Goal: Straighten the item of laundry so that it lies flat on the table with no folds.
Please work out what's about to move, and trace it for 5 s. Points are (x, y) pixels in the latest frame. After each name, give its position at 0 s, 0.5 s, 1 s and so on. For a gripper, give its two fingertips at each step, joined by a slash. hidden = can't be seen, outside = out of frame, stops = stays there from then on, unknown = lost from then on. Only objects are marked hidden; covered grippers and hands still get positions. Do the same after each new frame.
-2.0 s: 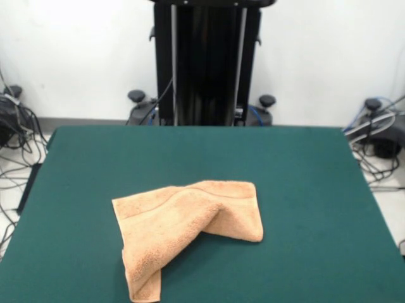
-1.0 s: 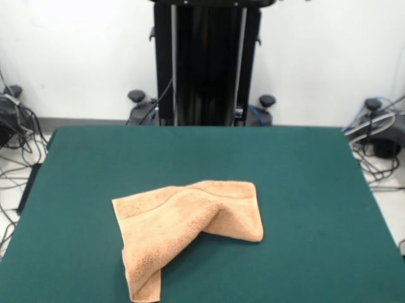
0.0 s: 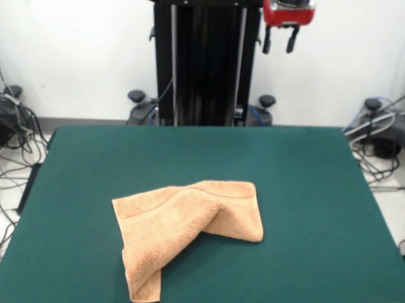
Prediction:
gripper: (289, 50)/(272, 51) (278, 53)/(262, 54) (273, 54)/(257, 55) (271, 63)/(255, 64) (269, 76)/(253, 76) (262, 76)/(246, 78) (261, 76)/(245, 78) (260, 81)/(244, 83) (262, 95)/(245, 96) (260, 111)/(244, 113) (254, 117)/(237, 118)

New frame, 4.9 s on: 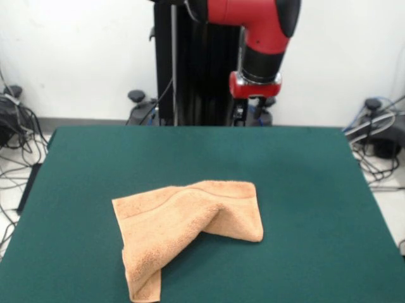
gripper: (254, 116)/(237, 118) (252, 135)/(235, 135) (249, 166)/(231, 166) (248, 195)/(229, 195) (240, 198)/(222, 198) (228, 202)/(208, 202) (239, 207)/(220, 207) (246, 196)/(226, 196) (248, 191)/(226, 191) (238, 199)/(217, 199) (226, 200)/(205, 200)

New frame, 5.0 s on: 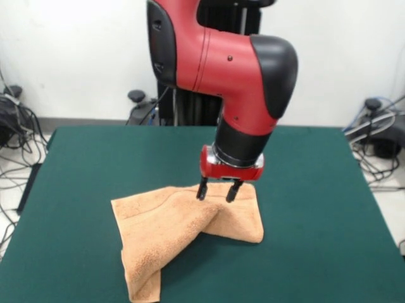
gripper: (228, 200)/(207, 199) (221, 205)/(200, 204) (217, 208)/(196, 207) (216, 210)/(196, 209) (216, 216)/(196, 215) (211, 215)/(191, 213) (207, 217)/(187, 214) (195, 226)/(175, 221) (195, 229)/(174, 225) (198, 231)/(177, 227) (201, 233)/(181, 229)

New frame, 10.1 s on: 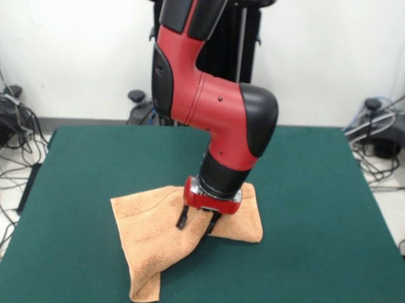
orange towel: (177, 229) (178, 229) (180, 228) (180, 226) (189, 220) (195, 210) (197, 199) (199, 193) (201, 186) (204, 171) (209, 157)
gripper: (203, 232)/(183, 229) (198, 231)/(188, 230) (193, 230)/(193, 230) (193, 228)/(193, 228) (195, 204)/(194, 203) (195, 187)/(195, 187) (196, 176)/(196, 176) (197, 168)/(196, 168) (200, 163)/(199, 163) (203, 145)/(202, 145) (208, 134)/(207, 134)

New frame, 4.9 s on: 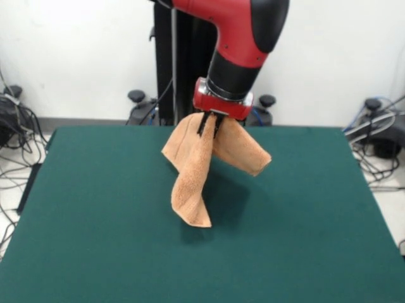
orange towel: (208, 157) (212, 158) (214, 162) (215, 165) (217, 179) (218, 188) stops
gripper: (206, 136)/(205, 136) (210, 135)/(210, 135) (211, 138)/(211, 138) (214, 142)/(214, 142) (218, 143)/(211, 142) (224, 145)/(204, 141) (226, 146)/(207, 142) (240, 160)/(221, 157) (240, 166)/(222, 162) (240, 168)/(221, 164) (231, 174)/(211, 169)

